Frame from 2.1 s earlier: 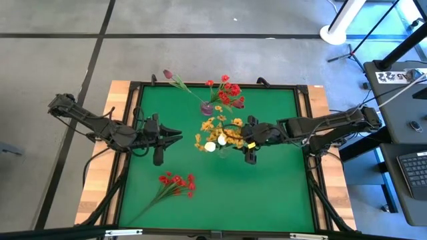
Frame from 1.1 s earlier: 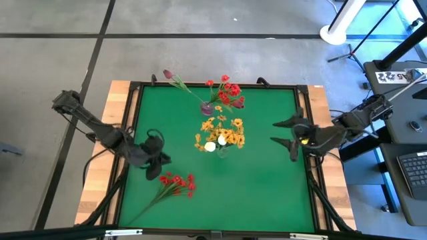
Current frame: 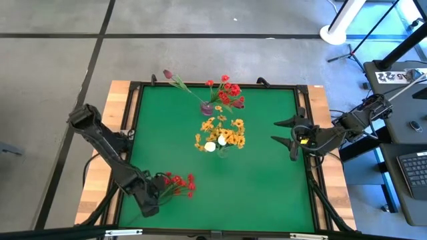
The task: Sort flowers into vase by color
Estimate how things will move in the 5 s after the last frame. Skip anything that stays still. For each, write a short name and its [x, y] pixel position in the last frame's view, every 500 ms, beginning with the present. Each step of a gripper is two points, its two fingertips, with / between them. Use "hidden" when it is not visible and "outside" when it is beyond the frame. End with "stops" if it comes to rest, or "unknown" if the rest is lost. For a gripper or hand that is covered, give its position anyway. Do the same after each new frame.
red flower bunch: [169, 191] [169, 189] [169, 187] [174, 145] [184, 111] [198, 81] [192, 73] [193, 75] [197, 77] [203, 80] [206, 81]
robot's left gripper: [153, 196]/[154, 200] [156, 193]/[159, 202] [158, 189]/[160, 193] [175, 158]/[175, 158] [180, 119]/[180, 119] [197, 84]/[197, 84] [193, 79]/[194, 79] [198, 82]/[198, 82] [200, 82]/[200, 83] [206, 85]/[206, 86] [207, 87]/[208, 89]
robot's right gripper: [272, 137]/[274, 125] [271, 137]/[274, 125] [271, 138]/[274, 125] [271, 135]/[275, 123] [270, 130]/[275, 119] [268, 123]/[274, 113] [260, 117]/[266, 106] [257, 105]/[260, 93] stops

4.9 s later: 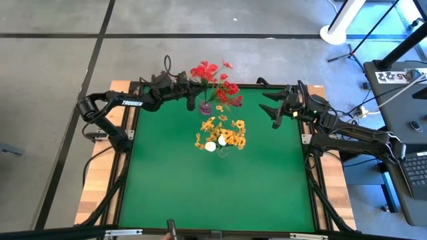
robot's left gripper: [207, 85]/[207, 87] [207, 90]/[209, 95] [202, 91]/[206, 99] [191, 85]/[195, 95] [160, 94]/[162, 102] [142, 110]/[142, 110] [159, 113]/[159, 113] [167, 118]/[167, 118] stops
robot's right gripper: [260, 104]/[263, 94] [258, 105]/[261, 95] [258, 106]/[261, 96] [257, 106]/[261, 97] [269, 101]/[274, 90] [288, 104]/[290, 101] [278, 111]/[278, 110] [273, 114]/[273, 114] stops

